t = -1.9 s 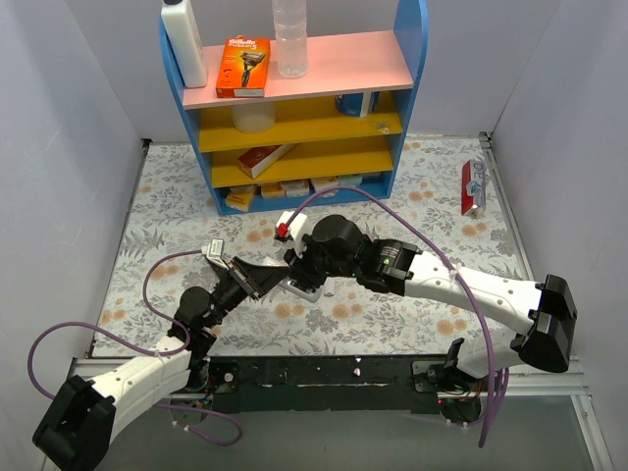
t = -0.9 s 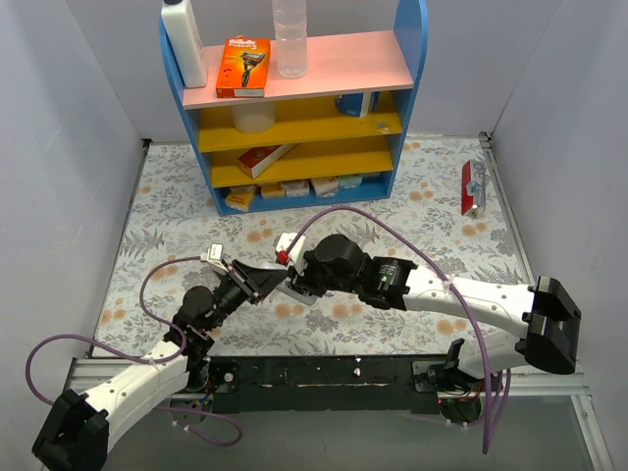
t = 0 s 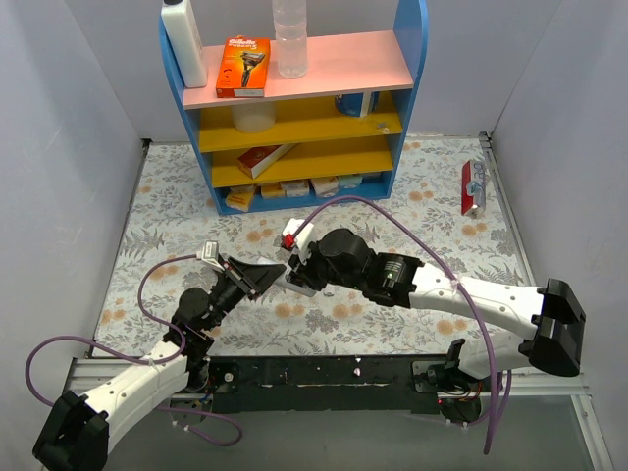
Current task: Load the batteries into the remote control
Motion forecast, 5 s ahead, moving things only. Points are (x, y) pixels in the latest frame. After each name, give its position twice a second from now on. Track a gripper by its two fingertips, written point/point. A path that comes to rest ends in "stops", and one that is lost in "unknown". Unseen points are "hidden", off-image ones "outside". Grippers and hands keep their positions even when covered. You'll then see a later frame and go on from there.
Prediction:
robot's right gripper: (293, 269)/(296, 263) (294, 270)/(301, 258) (292, 273)/(299, 260) (288, 282)/(294, 270) (286, 279)/(290, 268) (287, 276)/(289, 272) (288, 276)/(289, 273) (290, 280)/(291, 277) (287, 282)/(287, 280) (291, 280)/(291, 278) (291, 278)/(291, 277)

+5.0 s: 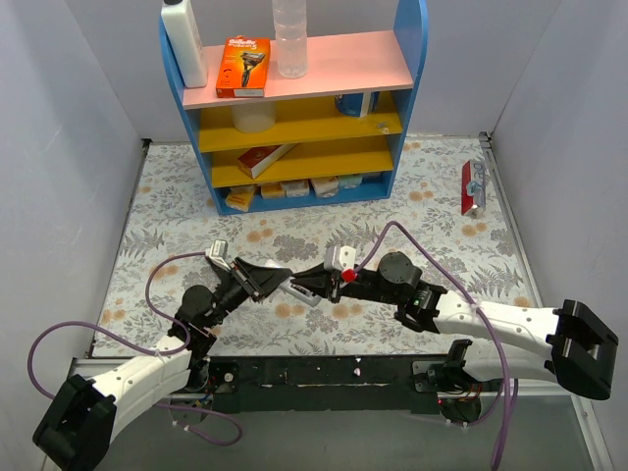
white remote control: (293, 283) (288, 283) (276, 282) (237, 274) (198, 266) (189, 265) (191, 265) (192, 266) (192, 266) (192, 266) (202, 267)
small black battery: (303, 288) (285, 306) (270, 320) hidden hidden hidden hidden hidden (312, 285) stops
small black battery: (301, 290) (297, 289) (286, 286) (250, 276) (213, 267) (205, 265) (206, 265) (207, 266) (207, 266) (207, 266) (216, 268)
robot's left gripper: (290, 271)/(291, 269) (290, 272)/(290, 270) (273, 270)/(275, 267) (199, 245)/(203, 241) (179, 256)/(184, 252) (180, 256)/(185, 253) stops
robot's right gripper: (290, 278)/(291, 277) (287, 278)/(287, 278) (303, 288)/(305, 283) (278, 297)/(284, 278) (261, 279)/(266, 263) (271, 275)/(271, 273) (289, 276)/(290, 275) (302, 283)/(304, 279) stops

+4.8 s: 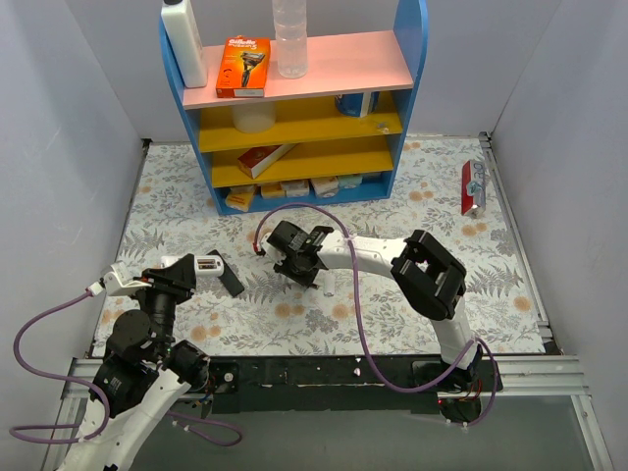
white remote control: (192, 266) (221, 269) (249, 272) (269, 277) (281, 279) (282, 279) (281, 280) (279, 279) (277, 279) (275, 280) (274, 283)
small black battery: (312, 285) hidden hidden hidden (292, 279) (291, 280) (290, 281) hidden hidden hidden hidden
small black battery: (207, 266) (234, 272) (262, 278) (280, 283) (291, 285) (292, 286) (291, 286) hidden hidden hidden hidden
robot's left gripper: (184, 256)/(189, 253) (195, 256)/(200, 253) (244, 262)/(248, 261) (274, 269)/(276, 268) (278, 267)/(279, 265) (278, 267)/(279, 266) (278, 269)/(279, 268) (277, 270)/(279, 269) (275, 269)/(276, 268) (272, 269)/(273, 267) (270, 273)/(272, 271)
robot's right gripper: (304, 283)/(306, 277) (308, 281)/(308, 281) (304, 262)/(304, 262) (295, 266)/(295, 266) (288, 270)/(288, 270) (286, 272)/(286, 272) (287, 277)/(287, 277) (285, 277)/(285, 277) (282, 275)/(282, 275) (279, 274)/(279, 274) (280, 281)/(280, 280)

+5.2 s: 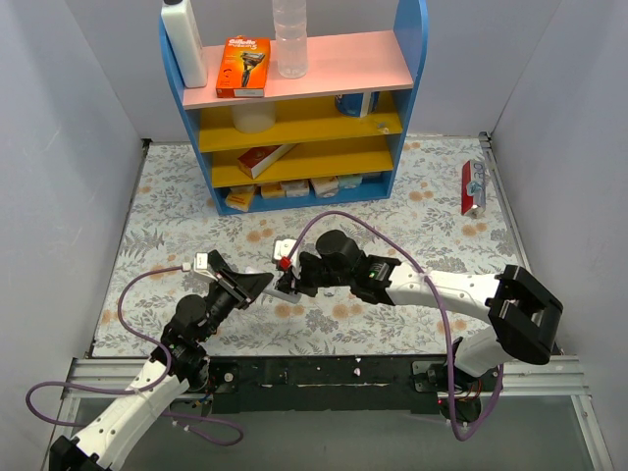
white remote control: (273, 285) (274, 285) (275, 285) (274, 283) (274, 280) (272, 278) (269, 270) (260, 259) (254, 259) (260, 264) (289, 279)
small black battery: hidden hidden hidden hidden (321, 317) (379, 332) (419, 342) (442, 349) hidden hidden hidden
small black battery: hidden hidden hidden hidden (283, 284) (282, 282) (280, 276) (273, 265) (266, 267) (268, 272) (298, 289)
robot's left gripper: (270, 275)/(272, 273) (272, 274)/(274, 272) (272, 275)/(274, 273) (273, 273)/(275, 272) (271, 269)/(273, 268) (269, 271)/(271, 270) (264, 259)/(267, 258) (254, 247)/(259, 247) (252, 249)/(258, 250) (258, 254)/(264, 255) (292, 270)/(297, 270)
robot's right gripper: (280, 283)/(280, 283) (281, 286)/(281, 285) (282, 286)/(282, 284) (283, 286)/(283, 283) (287, 285)/(287, 281) (302, 292)/(311, 274) (372, 304)/(402, 301) (401, 311)/(433, 322) (421, 313)/(449, 329) (415, 305)/(441, 318) (394, 275)/(416, 278)

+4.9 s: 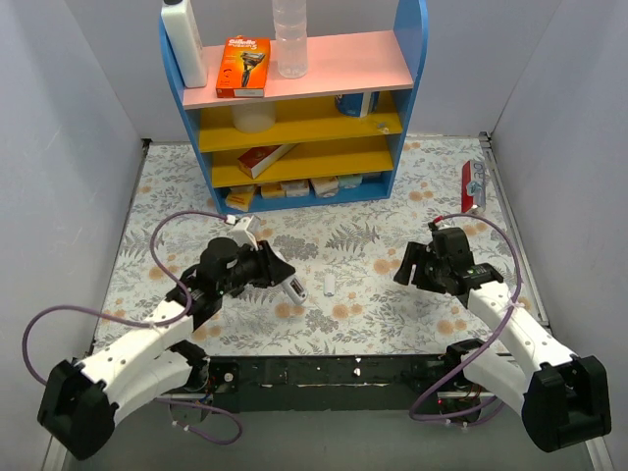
white remote control: (286, 277) (295, 288) (297, 297) stops
small black battery: (295, 287) (304, 296) (304, 302) (303, 304) (303, 304) hidden hidden hidden hidden hidden (303, 304)
robot's left gripper: (288, 268)/(294, 268) (295, 279)/(305, 278) (269, 262)/(297, 257) (259, 252)/(287, 248) (311, 260)/(338, 268) (405, 303)/(421, 332) (428, 335)/(433, 359) (444, 343)/(446, 359) (448, 351)/(449, 355) (436, 352)/(437, 354) (418, 321)/(419, 323)
robot's right gripper: (396, 277)/(418, 282) (392, 265)/(415, 263) (396, 261)/(421, 259) (402, 255)/(428, 253) (412, 245)/(440, 244) (417, 239)/(445, 236) stops

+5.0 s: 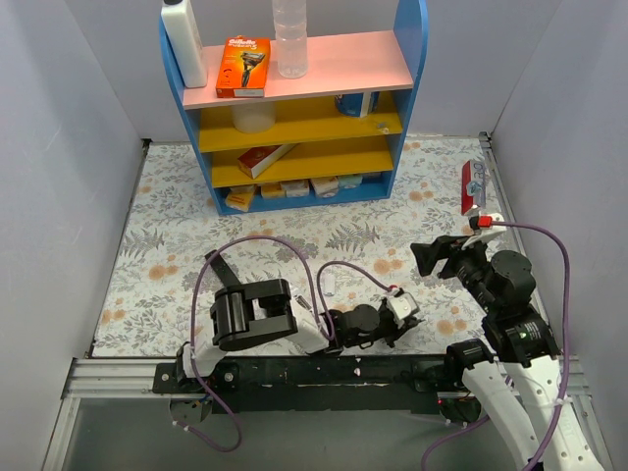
small black battery: (419, 321) (377, 292) (374, 289) (375, 288) (376, 289) (375, 290) (374, 292) (356, 290) (317, 292) (304, 299) (306, 304)
robot's left gripper: (416, 319)/(417, 321) (375, 290)/(377, 291) (368, 286)/(371, 287) (365, 286)/(380, 288) (344, 288)/(369, 290) (296, 271)/(321, 264) (270, 290)/(292, 277) (269, 294)/(288, 280) (269, 294)/(280, 284) (272, 292)/(279, 286) (274, 292)/(281, 286)
robot's right gripper: (413, 243)/(441, 236) (394, 254)/(419, 253) (385, 270)/(406, 272) (381, 277)/(394, 279) (379, 285)/(388, 286) (370, 282)/(380, 282) (372, 286)/(374, 286) (352, 280)/(352, 280) (307, 282)/(307, 282) (296, 287)/(296, 287) (300, 294)/(300, 294)

